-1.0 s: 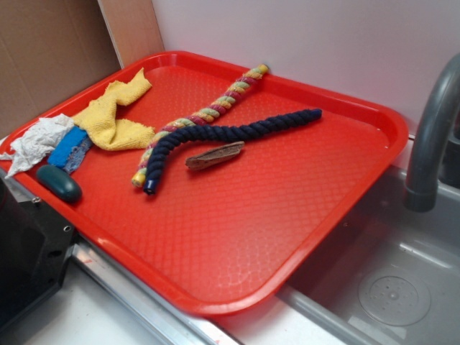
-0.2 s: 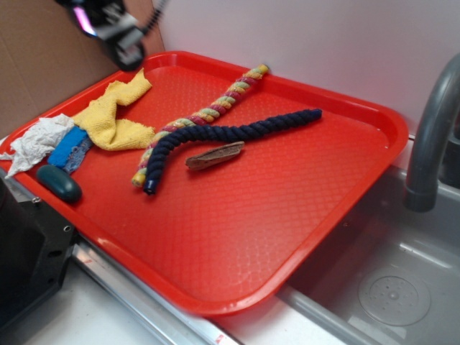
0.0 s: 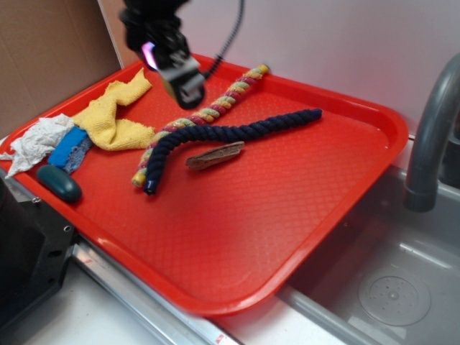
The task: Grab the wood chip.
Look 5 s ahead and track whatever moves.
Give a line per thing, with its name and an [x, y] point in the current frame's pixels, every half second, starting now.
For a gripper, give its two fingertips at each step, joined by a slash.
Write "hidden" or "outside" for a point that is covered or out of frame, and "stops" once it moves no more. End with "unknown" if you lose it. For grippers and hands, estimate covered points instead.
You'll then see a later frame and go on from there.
brown wood chip: [215, 156] [216, 156] [217, 156] [227, 170] [231, 170] [231, 170] [231, 170] [231, 170] [231, 170] [232, 165] [232, 129]
robot's right gripper: [136, 55]/[163, 83] [208, 122]/[240, 150] [211, 176]/[242, 208] [208, 215]/[228, 242] [170, 232]/[181, 247] [210, 99]/[257, 108] [214, 93]/[272, 99] [203, 124]/[268, 124] [207, 165]/[270, 155] [219, 194]/[278, 183] [225, 194]/[261, 190]

